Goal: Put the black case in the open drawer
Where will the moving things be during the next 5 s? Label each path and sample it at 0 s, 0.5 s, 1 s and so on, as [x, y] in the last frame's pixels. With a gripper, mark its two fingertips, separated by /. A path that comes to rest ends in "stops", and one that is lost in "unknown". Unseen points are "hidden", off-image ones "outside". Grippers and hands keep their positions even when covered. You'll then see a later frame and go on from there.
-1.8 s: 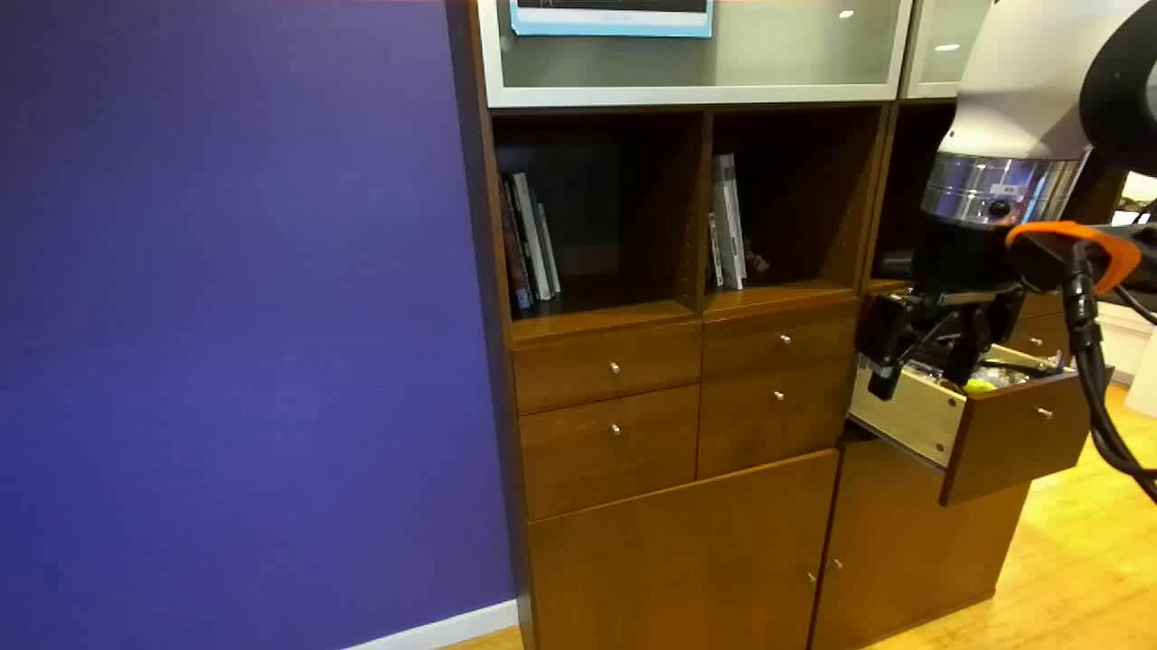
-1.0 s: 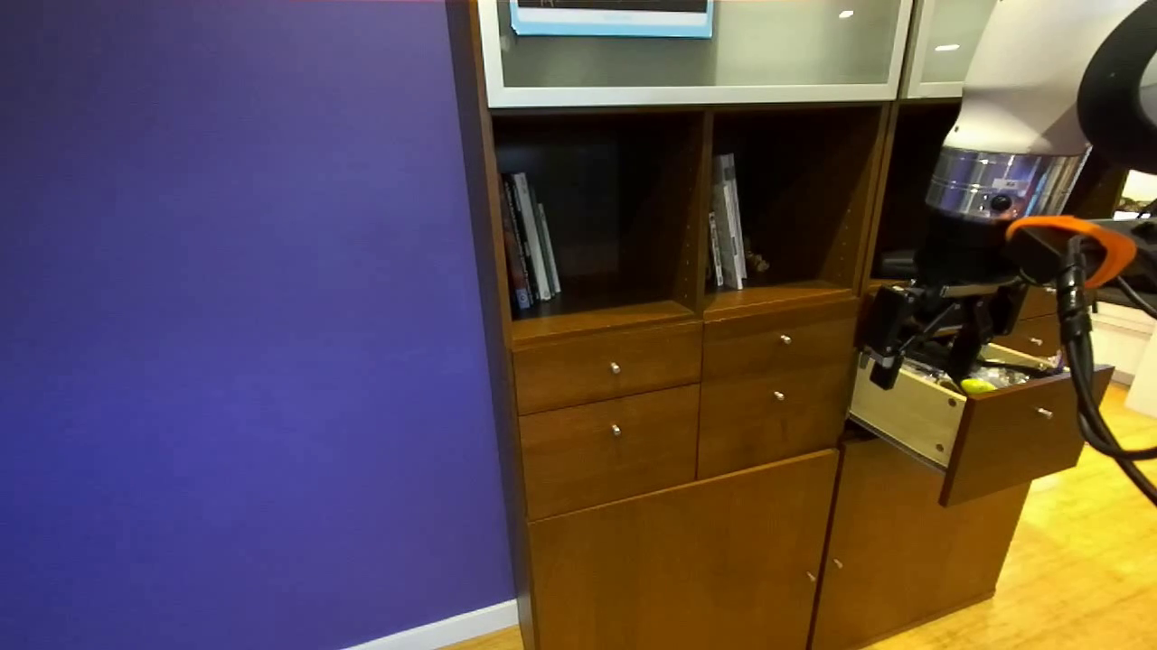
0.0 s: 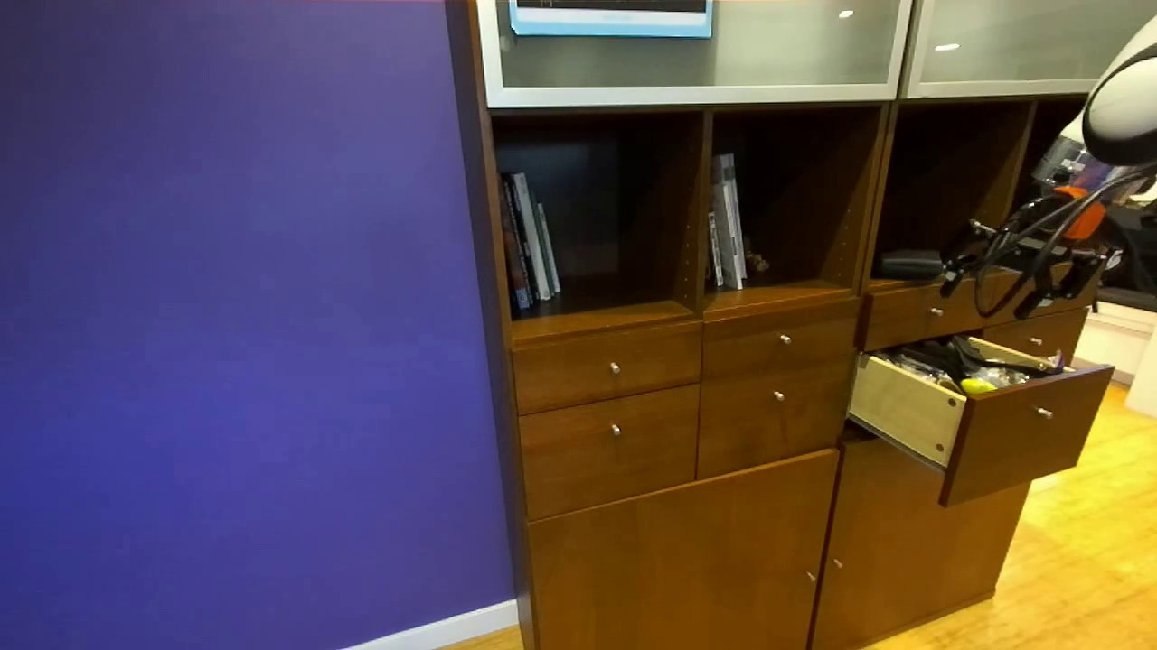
gripper: [1017, 316]/[947, 296] [1013, 318]/[944, 299] [1024, 285]/[964, 262] [1007, 249]/[955, 232] [999, 250]/[948, 234] [951, 234]/[905, 228] [944, 234]/[904, 237] [918, 241]/[883, 246] [910, 248]/[876, 253] [918, 249]/[883, 256] [931, 252]/[896, 259]

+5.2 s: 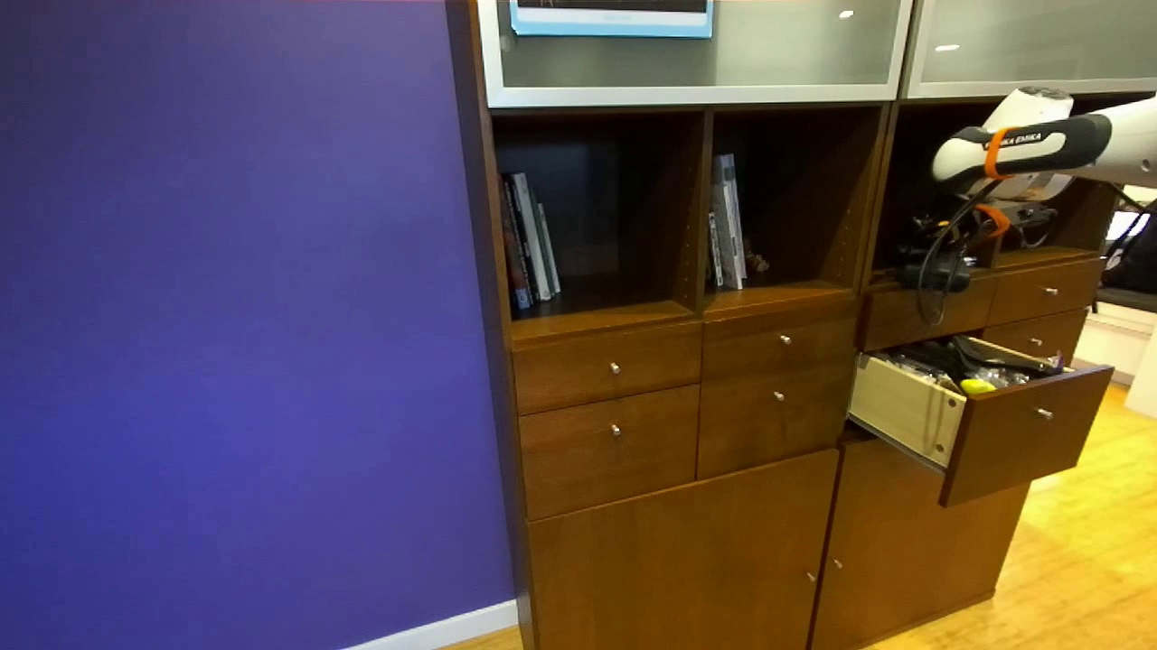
black case: [935, 276] [961, 294] [1012, 370] stops
gripper: [937, 252]/[901, 259] [953, 266]/[916, 272] [959, 282]/[922, 287] [969, 284]/[928, 286] [1037, 276]/[981, 277] [1063, 311]/[1003, 305] [1065, 320]/[1004, 315] [1073, 351]/[1012, 347] [1067, 349]/[1009, 342] [1068, 365]/[1011, 357] [1062, 362]/[1005, 356]

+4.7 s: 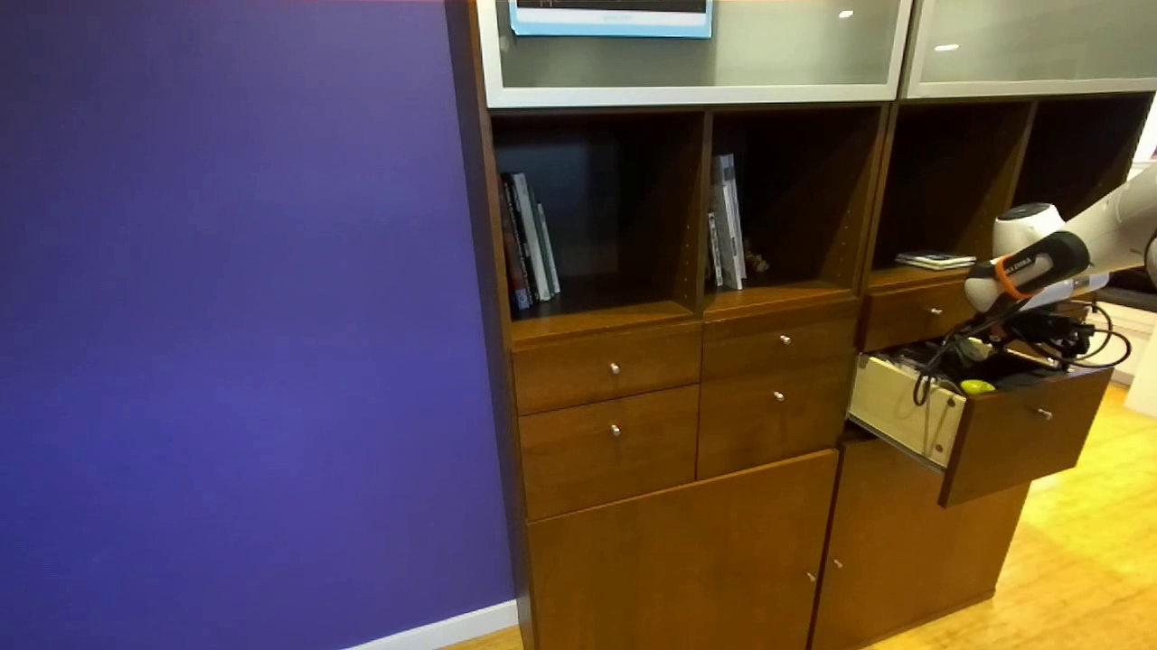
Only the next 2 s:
gripper: [1066, 365]/[1009, 358] [1062, 359]/[1004, 353] [1051, 351]/[995, 343] [1042, 326]/[984, 320] [1094, 296]/[1031, 296]

